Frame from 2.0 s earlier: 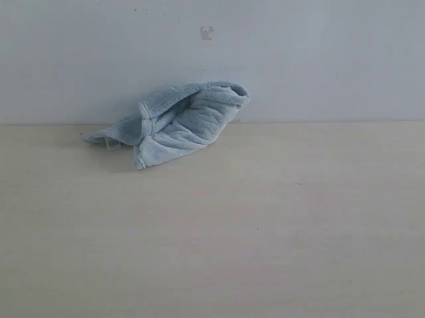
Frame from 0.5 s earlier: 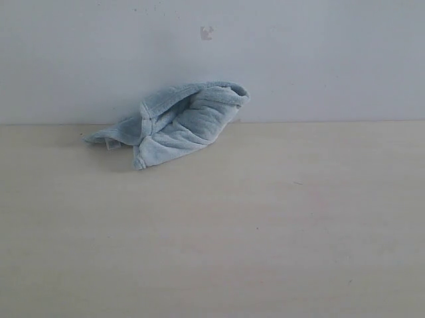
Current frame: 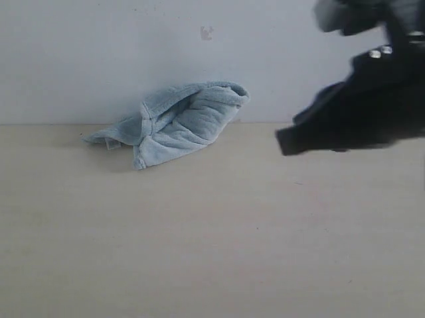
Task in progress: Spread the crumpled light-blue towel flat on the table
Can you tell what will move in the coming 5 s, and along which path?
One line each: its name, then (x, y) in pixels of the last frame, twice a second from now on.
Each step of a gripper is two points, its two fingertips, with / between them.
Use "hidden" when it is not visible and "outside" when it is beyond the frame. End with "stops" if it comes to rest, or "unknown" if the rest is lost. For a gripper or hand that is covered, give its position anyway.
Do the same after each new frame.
light-blue towel: (178, 123) (178, 123) (178, 123) (178, 123) (178, 123) (178, 123) (178, 123) (178, 123) (176, 125) (174, 126) (171, 135)
robot's right gripper: (294, 127)/(308, 122) (278, 125)/(309, 125) (273, 102)/(296, 106) (250, 85)/(269, 94) (241, 90)/(255, 97) (236, 89)/(252, 96) (229, 113)/(230, 113) (236, 68)/(237, 68) (230, 101)/(230, 101) (229, 115)/(230, 115) (221, 155)/(222, 155)

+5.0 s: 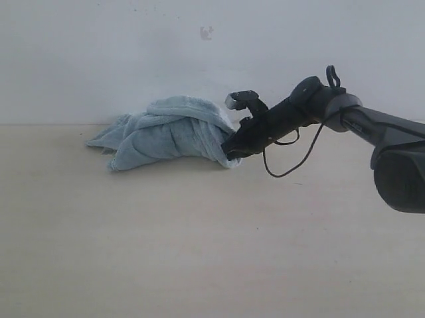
light-blue towel: (171, 135) (171, 136) (173, 136) (173, 136) (173, 136) (178, 137) (201, 138) (234, 148) (283, 181) (285, 192) (286, 196)
robot's right gripper: (221, 155)/(222, 155) (236, 161)/(236, 160) (244, 135)/(244, 135) (231, 124)/(252, 119) (222, 134)/(240, 128) (232, 134)/(234, 133) (270, 120)/(271, 120) (288, 117)/(290, 117) (323, 183)/(327, 182) (277, 157)/(310, 135) (254, 151)/(281, 132)

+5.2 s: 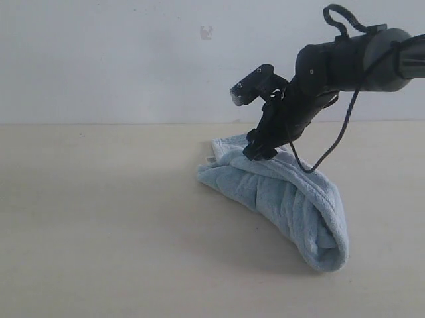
light-blue towel: (286, 196) (286, 196) (286, 196) (288, 194) (290, 191) (293, 190) (317, 195) (346, 222) (363, 234) (366, 237) (367, 238)
robot's left gripper: outside outside outside outside outside outside outside outside outside (98, 184)/(124, 185) (200, 218)/(220, 225)
robot's right gripper: (252, 157)/(278, 137) (246, 169)/(272, 151) (250, 168)/(260, 161) (259, 137)/(261, 136) (280, 135)/(282, 134) (287, 129)/(289, 128) (386, 103)/(389, 102) outside outside outside outside

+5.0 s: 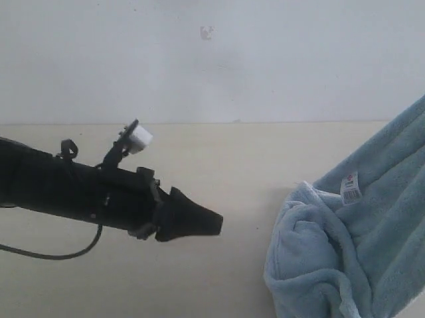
light-blue towel: (367, 238) (367, 239) (368, 240) (369, 240) (369, 241) (369, 241) (369, 242) (369, 242) (369, 245) (321, 253) (241, 265)
robot's left gripper: (200, 218)/(220, 225) (264, 264)/(274, 315) (332, 250)/(344, 311) (335, 281)/outside (371, 260)/outside (376, 283)/outside (380, 292)/outside (382, 289)/outside (386, 292)/(385, 296) (247, 137)/(249, 140) outside

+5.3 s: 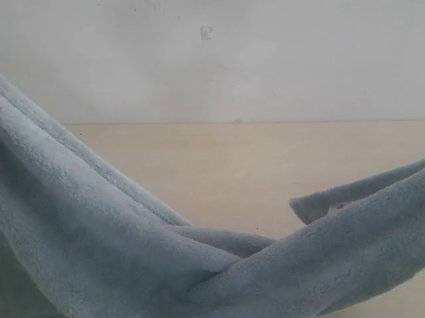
light-blue towel: (193, 272) (226, 279) (239, 283) (239, 283) (239, 283) (239, 283) (239, 283) (239, 283) (247, 282) (226, 288) (211, 297)
robot's left gripper: outside (19, 166)/(26, 169) outside/(30, 165) (10, 227)/(49, 227) outside/(58, 309) outside outside outside (99, 309)/(104, 309) outside outside

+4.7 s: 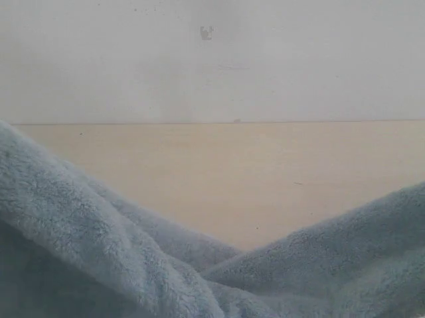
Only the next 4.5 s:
light-blue towel: (209, 292) (212, 301) (212, 258) (211, 262) (210, 265) (209, 268) (191, 217) stops
robot's left gripper: outside outside (3, 149)/(9, 148) outside outside outside outside/(22, 108) outside outside outside
robot's right gripper: outside outside (421, 126)/outside outside outside outside (328, 86)/(359, 84) (374, 181)/(374, 181) (372, 213)/(372, 212) (362, 217)/(362, 217)

